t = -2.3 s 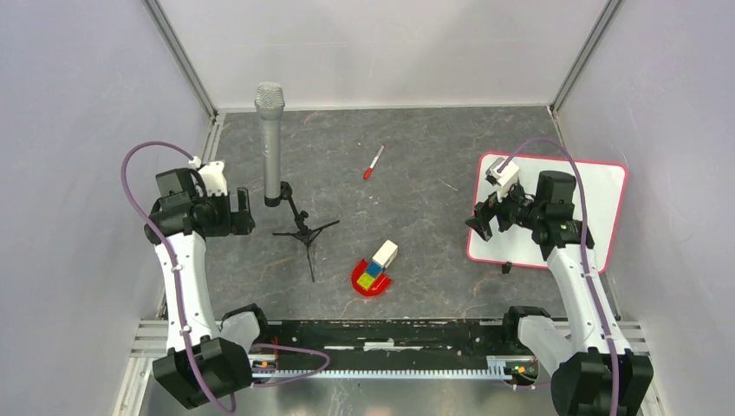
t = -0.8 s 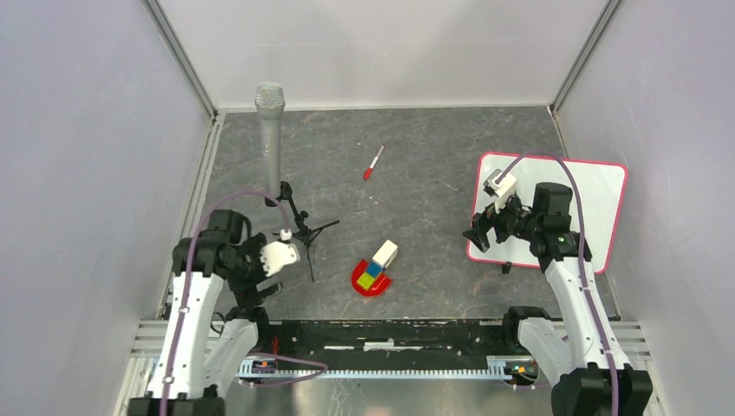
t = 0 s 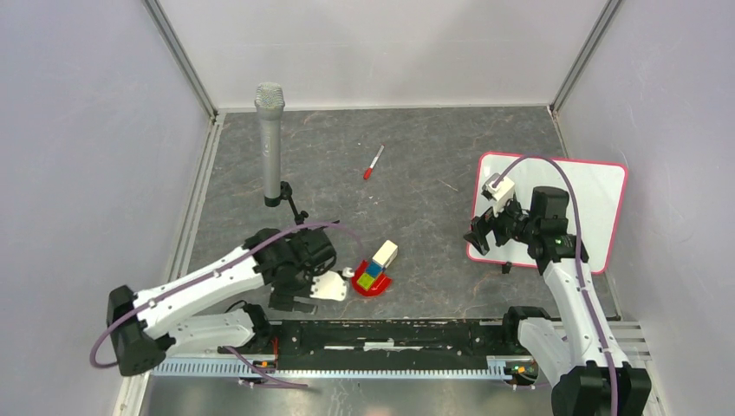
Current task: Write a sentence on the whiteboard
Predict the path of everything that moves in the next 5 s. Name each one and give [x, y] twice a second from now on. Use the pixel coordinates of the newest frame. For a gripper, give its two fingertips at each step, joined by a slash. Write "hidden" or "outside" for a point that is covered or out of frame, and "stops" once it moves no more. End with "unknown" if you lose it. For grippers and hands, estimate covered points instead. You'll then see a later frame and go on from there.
grey microphone on tripod stand: [281, 176] [281, 176] [281, 176] [281, 173] [276, 161] [260, 141] [238, 117] [222, 106] stops
robot's left gripper: [291, 267]/[284, 301] [335, 257]/[322, 283] [322, 240]/[311, 266] [317, 234]/[305, 260] [311, 224]/[300, 248] [296, 208]/[287, 231] [275, 188]/[268, 210] [260, 175]/[253, 198] [280, 183]/[271, 210] [344, 197]/[339, 230] [361, 218]/[362, 251]
robot's right gripper: [464, 234]/[486, 212] [464, 242]/[486, 220] [464, 240]/[486, 218] [464, 241]/[485, 219] [464, 241]/[485, 219] [463, 242]/[485, 220] [463, 242]/[484, 221] [463, 243]/[484, 222] [463, 243]/[484, 222] [469, 230]/[492, 206] [515, 256]/[526, 238]

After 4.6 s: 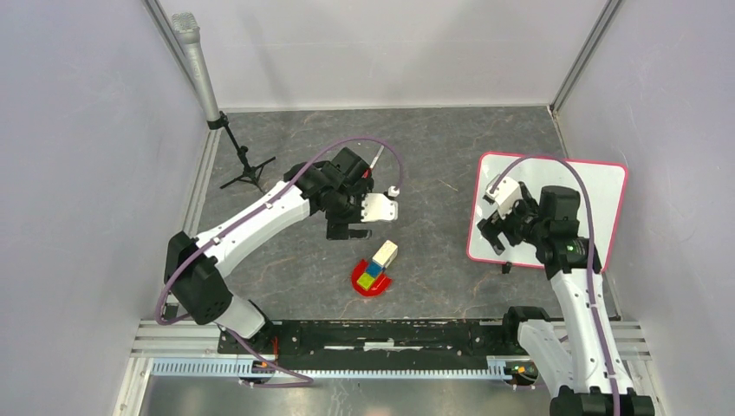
robot's left gripper: [349, 202]/[347, 235] [362, 219]/[365, 252] [365, 217]/[370, 250] stops
robot's right gripper: [482, 232]/[506, 208] [519, 264]/[527, 250] [513, 275]/[519, 263] [502, 268]/[510, 254] [503, 266]/[511, 254] [499, 266]/[503, 260] [495, 263]/[497, 258] [508, 266]/[512, 257] [510, 271]/[513, 264] [498, 254]/[502, 247] [488, 239]/[501, 230]

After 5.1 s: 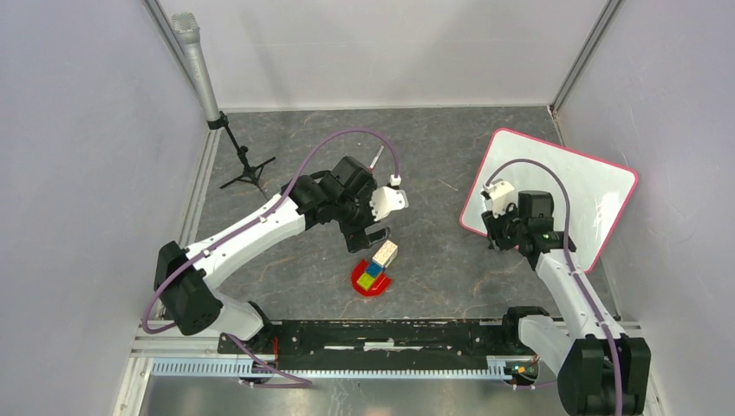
red-framed whiteboard: [548, 200] [548, 200] [544, 198] [535, 193] [526, 187] [492, 186] [447, 194] [430, 195] [397, 201] [367, 207] [362, 208]
coloured block stack on red base: [374, 270] [374, 270] [374, 270] [374, 270] [374, 270] [374, 270] [374, 270] [372, 274] [353, 284] [337, 297] [335, 298]
robot's left gripper: [362, 213]/[371, 245] [362, 212]/[371, 245] [362, 213]/[371, 245] [362, 212]/[371, 245] [360, 211]/[369, 243] [354, 206]/[365, 237] [367, 217]/[372, 251] [379, 212]/[382, 248] [354, 184]/[367, 217] [335, 166]/[355, 194] [331, 165]/[352, 192]
robot's right gripper: [488, 236]/[498, 230] [486, 243]/[498, 240] [487, 249]/[504, 249] [488, 242]/[499, 243] [490, 242]/[490, 242] [464, 246]/[465, 245] [443, 257]/[443, 257] [429, 258]/[430, 258] [405, 264]/[405, 264] [379, 270]/[379, 270] [367, 277]/[375, 269]

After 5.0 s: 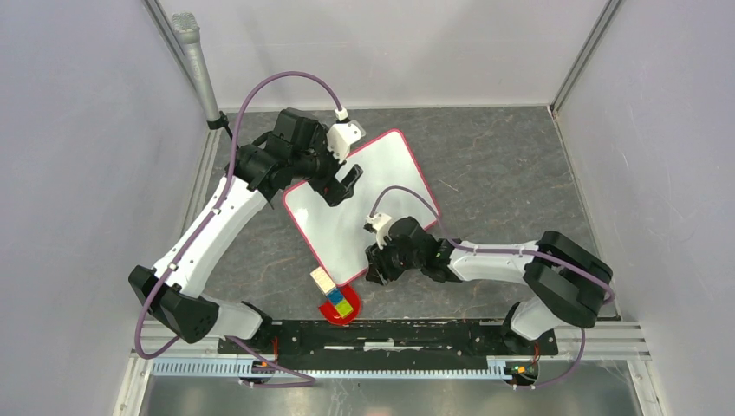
red-framed whiteboard: [362, 208] [362, 208] [362, 208] [361, 209] [361, 212] [356, 217] [356, 217] [355, 217] [347, 215] [353, 218] [355, 217]
robot's left gripper: [331, 166]/[353, 193] [339, 152]/[360, 179] [349, 142]/[370, 167] [349, 142]/[370, 166] [345, 153]/[366, 176] [344, 155]/[364, 176] [346, 135]/[365, 157] [355, 122]/[375, 143] stops
robot's right gripper: [366, 277]/[375, 268] [378, 266]/[387, 248] [442, 173]/[451, 161] [432, 193]/[438, 187] [426, 226]/[431, 219] [434, 218]/[440, 205] [438, 180]/[445, 164] [418, 221]/[420, 208] [411, 250]/[411, 237] [428, 237]/[430, 224] [437, 211]/[441, 199]

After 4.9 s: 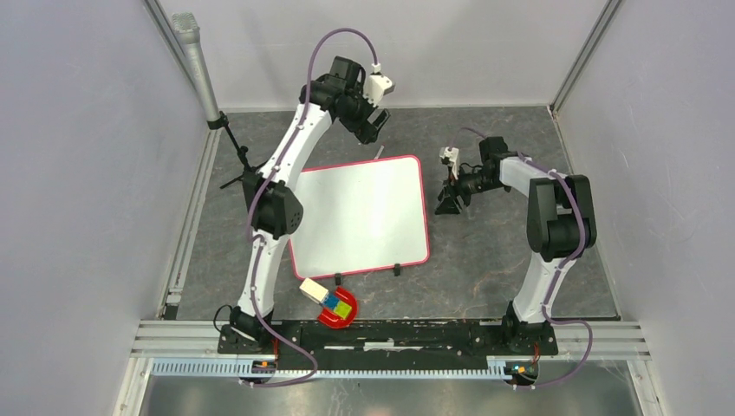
white marker pen: [374, 162] hidden hidden hidden hidden [387, 110] [395, 99] [405, 154] [406, 182] [410, 188] [409, 192]
red marker cap: hidden hidden hidden hidden hidden [377, 128] [381, 118] [383, 167] [385, 193] [388, 198] [387, 201]
robot's left gripper: [356, 120]/[375, 139] [366, 146]/[389, 157] [362, 159]/[386, 168] [376, 163]/[384, 167] [382, 165]/[382, 165] [387, 115]/[387, 115] [396, 100]/[396, 100] [404, 157]/[404, 157] [405, 185]/[405, 185] [410, 189]/[410, 189] [409, 193]/[409, 193]
robot's right gripper: [436, 211]/[439, 198] [445, 215]/[448, 204] [445, 218]/[449, 207] [446, 218]/[450, 208] [447, 219]/[451, 210] [447, 220]/[451, 211] [457, 193]/[461, 180] [461, 183]/[465, 160] [433, 187]/[437, 168] [422, 181]/[424, 169] [418, 185]/[418, 185]

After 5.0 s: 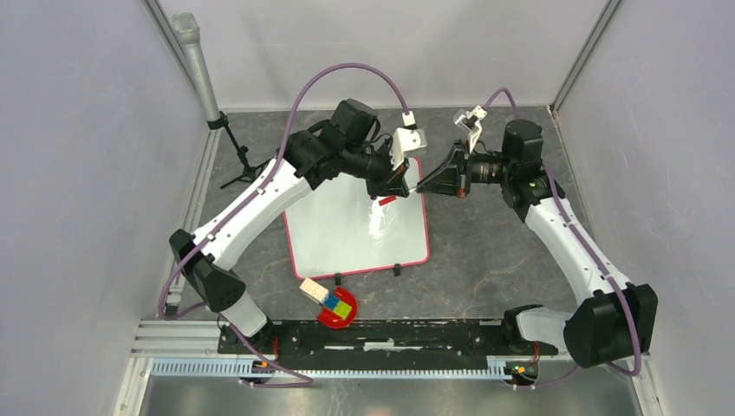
white marker pen: [409, 192] [408, 195] [406, 199] [399, 210] [396, 213] [399, 212] [402, 213] [403, 215] [436, 191] [446, 195] [454, 200]
red marker cap: [387, 201] [387, 202] [381, 206] [373, 213] [370, 216] [373, 214] [377, 216] [379, 217] [355, 227] [297, 233] [243, 238]
robot's left gripper: [409, 193]/[409, 193] [370, 182]/[378, 212] [380, 197]/[382, 209] [373, 215]/[373, 215] [369, 221]/[369, 221] [373, 218]/[373, 218] [378, 221]/[378, 221] [377, 221]/[377, 221] [353, 231]/[353, 231] [275, 243]/[275, 243] [242, 244]/[242, 245]
robot's right gripper: [418, 186]/[418, 185] [419, 191]/[419, 190] [413, 193]/[413, 192] [413, 214]/[414, 194] [403, 226]/[403, 217] [396, 218]/[397, 211] [395, 217]/[396, 212] [396, 214]/[397, 213] [435, 189]/[435, 188] [451, 194]/[451, 193] [450, 199]/[451, 199]

